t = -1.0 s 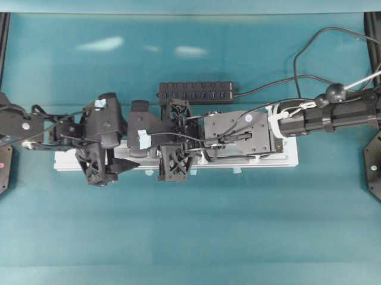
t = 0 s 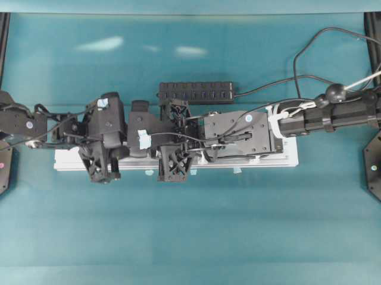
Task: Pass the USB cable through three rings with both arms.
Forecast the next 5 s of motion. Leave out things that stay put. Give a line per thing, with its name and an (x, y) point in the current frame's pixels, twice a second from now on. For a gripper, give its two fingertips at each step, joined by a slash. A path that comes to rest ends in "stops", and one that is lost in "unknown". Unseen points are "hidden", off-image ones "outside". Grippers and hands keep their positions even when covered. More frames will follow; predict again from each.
black USB cable: (221, 157) (221, 157) (221, 157) (215, 158) (207, 159) (201, 158) stops
robot's left gripper: (140, 141)/(142, 156) (141, 144)/(141, 152) (139, 144)/(140, 152) (133, 144)/(133, 152) (116, 143)/(116, 152) (111, 138)/(112, 147) (111, 137)/(112, 146) (112, 137)/(112, 146) (120, 132)/(120, 142) stops
robot's right gripper: (147, 147)/(147, 146) (147, 148)/(147, 147) (150, 164)/(151, 144) (159, 171)/(160, 130) (173, 163)/(175, 120) (187, 152)/(190, 107) (195, 150)/(197, 104) (195, 152)/(197, 106) (196, 152)/(199, 107) stops

